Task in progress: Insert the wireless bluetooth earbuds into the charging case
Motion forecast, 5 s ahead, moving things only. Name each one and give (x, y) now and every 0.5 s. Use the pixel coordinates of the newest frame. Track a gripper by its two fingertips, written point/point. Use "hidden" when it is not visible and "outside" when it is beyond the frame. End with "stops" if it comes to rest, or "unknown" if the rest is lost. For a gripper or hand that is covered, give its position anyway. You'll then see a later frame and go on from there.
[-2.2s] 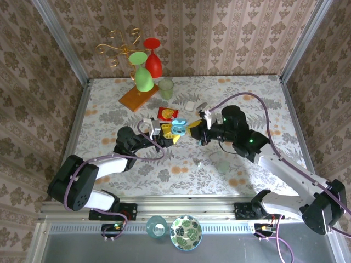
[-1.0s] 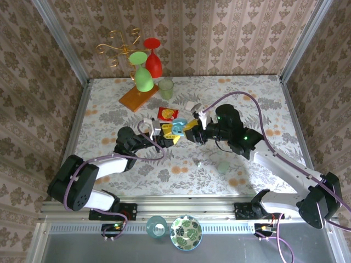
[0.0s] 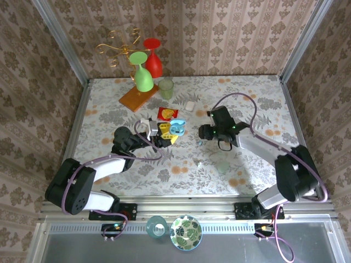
blue charging case: (177, 128) (177, 129) (177, 129) (177, 129) (177, 129) (177, 129) (177, 129) (169, 125) (162, 124) stops
robot's left gripper: (175, 128)/(177, 134) (175, 129)/(177, 136) (175, 130)/(176, 136) (175, 130)/(176, 136) (175, 130)/(176, 136) (175, 130)/(176, 136) (175, 130)/(176, 136) (168, 128)/(170, 133) (160, 125)/(162, 131) stops
robot's right gripper: (201, 132)/(209, 132) (199, 142)/(205, 142) (195, 137)/(201, 136) (194, 141)/(199, 140) (196, 147)/(202, 146) (192, 143)/(198, 142) (194, 149)/(200, 148) (197, 148)/(203, 146) (195, 148)/(199, 147) stops

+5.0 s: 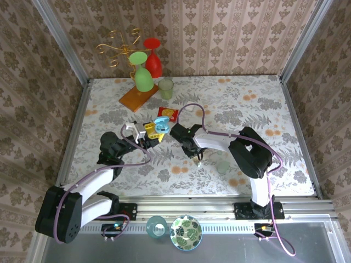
blue charging case: (162, 125) (165, 125) (168, 125) (171, 124) stops
robot's left gripper: (160, 126)/(163, 132) (162, 126)/(164, 132) (166, 126)/(169, 132) (170, 126)/(173, 132) stops
robot's right gripper: (196, 151)/(198, 149) (197, 138)/(199, 137) (179, 123)/(180, 123) (166, 127)/(168, 127) (166, 125)/(167, 124) (166, 123)/(167, 123) (167, 124)/(169, 124) (167, 124)/(172, 123) (170, 122)/(175, 120) (172, 125)/(176, 124) (171, 125)/(175, 123)

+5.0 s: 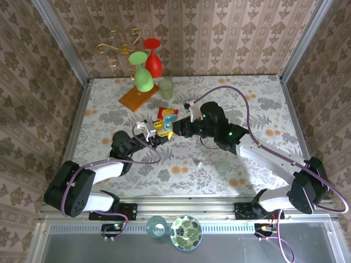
blue charging case: (171, 122) (171, 123) (171, 123) (166, 120) (159, 116) (154, 113) (154, 113) (154, 113) (155, 115) (163, 121) (169, 122)
blue earbud: (171, 126) (170, 125) (174, 147) (176, 158) (176, 161) (177, 163) (177, 163) (175, 163) (177, 158) (172, 122) hidden
robot's left gripper: (168, 124)/(172, 130) (169, 124)/(172, 130) (169, 125)/(172, 130) (165, 121)/(169, 126) (154, 117)/(159, 121) (152, 116)/(157, 120) (152, 116)/(157, 120) (152, 116)/(157, 120) (153, 117)/(158, 122) (161, 122)/(166, 127) (167, 123)/(171, 129)
robot's right gripper: (171, 125)/(175, 123) (170, 124)/(173, 122) (169, 123)/(172, 122) (171, 124)/(177, 120) (184, 135)/(191, 134) (178, 156)/(183, 157) (175, 161)/(179, 162) (173, 161)/(176, 162) (177, 153)/(179, 154) (174, 119)/(176, 118) (169, 122)/(171, 121)

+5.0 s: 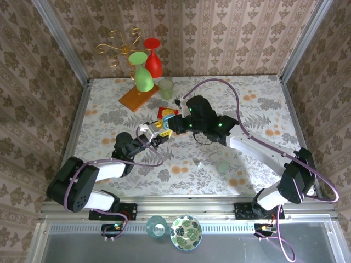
blue charging case: (169, 122) (170, 122) (171, 122) (171, 123) (173, 125) (175, 125) (176, 122) (176, 119) (177, 118) (190, 116) (195, 120)
robot's left gripper: (167, 123)/(171, 129) (168, 123)/(171, 129) (168, 123)/(172, 129) (168, 123)/(172, 128) (172, 127)/(175, 133) (171, 125)/(174, 131) (173, 121)/(176, 127) (173, 118)/(177, 124) (170, 113)/(180, 128) (164, 123)/(176, 139) (165, 124)/(176, 140)
robot's right gripper: (169, 122)/(171, 121) (168, 123)/(170, 123) (166, 124)/(170, 123) (166, 121)/(172, 119) (173, 114)/(178, 113) (175, 120)/(180, 119) (183, 118)/(189, 121) (178, 115)/(178, 119) (180, 113)/(179, 116) (193, 113)/(195, 115) (197, 116)/(199, 119)

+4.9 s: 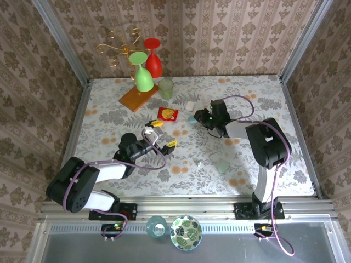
mint green charging case: (223, 167) (223, 167) (223, 167) (223, 167) (222, 164) (217, 147) (212, 134) (208, 131) stops
robot's left gripper: (164, 124)/(176, 140) (167, 126)/(178, 143) (172, 125)/(182, 143) (175, 127)/(185, 145) (176, 128)/(185, 146) (188, 131)/(196, 149) (198, 132)/(204, 144) (201, 129)/(206, 140) (202, 127)/(207, 137) stops
robot's right gripper: (196, 115)/(198, 117) (203, 117)/(214, 122) (220, 148)/(235, 152) (221, 161)/(231, 167) (221, 163)/(227, 168) (217, 142)/(222, 147) (211, 128)/(214, 134) (207, 124)/(209, 130) (205, 125)/(207, 131) stops

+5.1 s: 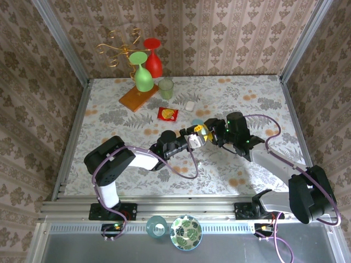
mint green charging case: (206, 131) (199, 128) (195, 123) (196, 120) stops
robot's left gripper: (203, 128)/(206, 135) (196, 127)/(199, 132) (192, 122)/(196, 127) (194, 120)/(197, 125) (193, 116)/(198, 127) (193, 116)/(198, 126) (193, 112)/(199, 124) (194, 112)/(199, 123) (194, 112)/(200, 123) (195, 113)/(199, 121) (196, 115)/(199, 122)
robot's right gripper: (204, 124)/(207, 132) (207, 118)/(215, 125) (201, 123)/(204, 128) (200, 117)/(200, 122) (200, 116)/(200, 118) (200, 113)/(200, 115) (200, 113)/(199, 115) (200, 114)/(199, 116) (199, 114)/(198, 116) (198, 115)/(198, 117) (200, 113)/(200, 120)

